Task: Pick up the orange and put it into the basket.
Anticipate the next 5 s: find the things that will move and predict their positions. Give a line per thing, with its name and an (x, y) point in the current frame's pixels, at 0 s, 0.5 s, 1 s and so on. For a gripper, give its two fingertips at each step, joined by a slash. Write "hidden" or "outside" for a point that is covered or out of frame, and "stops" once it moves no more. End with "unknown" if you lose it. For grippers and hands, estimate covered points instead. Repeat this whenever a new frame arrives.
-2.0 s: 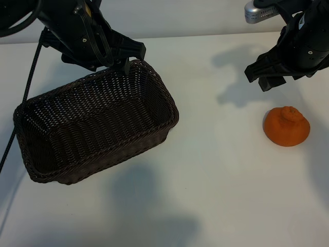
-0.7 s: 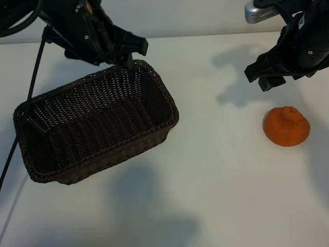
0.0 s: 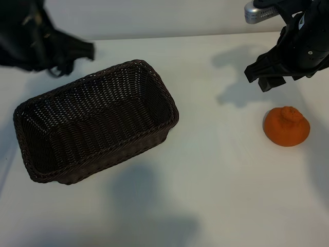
dark brown wicker basket: (96, 121) (96, 121) (96, 121) (96, 121) (96, 121) (96, 121) (99, 121) (104, 114) (105, 100) (108, 78) (125, 71)
robot's left gripper: (34, 65)/(68, 68) outside/(31, 111) (17, 144)/(45, 133) (19, 148)/(47, 137) (24, 163)/(51, 153) (27, 166)/(52, 156) (39, 162)/(51, 157) (47, 154)/(54, 151) (40, 136)/(46, 133) (44, 108)/(50, 105) (71, 85)/(77, 83)
robot's right gripper: (264, 86)/(291, 76) (266, 88)/(292, 79) (265, 90)/(291, 81) (266, 92)/(292, 82) stops

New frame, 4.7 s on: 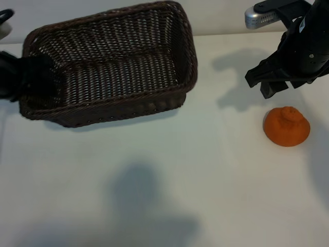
dark brown wicker basket: (110, 65) (137, 75) (165, 84) (183, 91) stops
robot's left gripper: (47, 93)/(53, 91) (92, 79)/(97, 78) (122, 95)/(127, 94) (127, 99)/(132, 98) (118, 102)/(143, 96) (81, 76)/(110, 75) (12, 53)/(45, 49) outside outside outside outside

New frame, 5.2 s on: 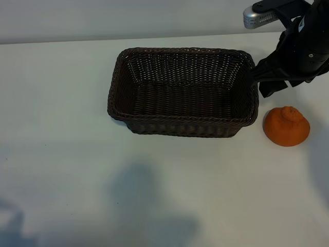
orange with knobby top: (286, 127) (286, 127) (286, 127) (287, 127) (288, 128) (284, 124) (264, 106) (244, 87) (227, 86) (212, 104) (209, 108)
robot's right gripper: (266, 92)/(290, 83) (278, 85)/(304, 75) (275, 97)/(302, 89) (287, 101)/(314, 97) (282, 124)/(305, 121) (297, 119)/(300, 119) (309, 53)/(313, 52) (248, 52)/(251, 51) (229, 76)/(232, 75) (209, 100)/(212, 99) (196, 106)/(218, 95)

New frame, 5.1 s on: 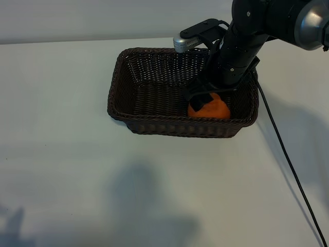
robot's right gripper: (195, 106)/(218, 95) (197, 64)/(221, 54) (265, 31)/(292, 23) outside outside outside outside outside outside outside outside

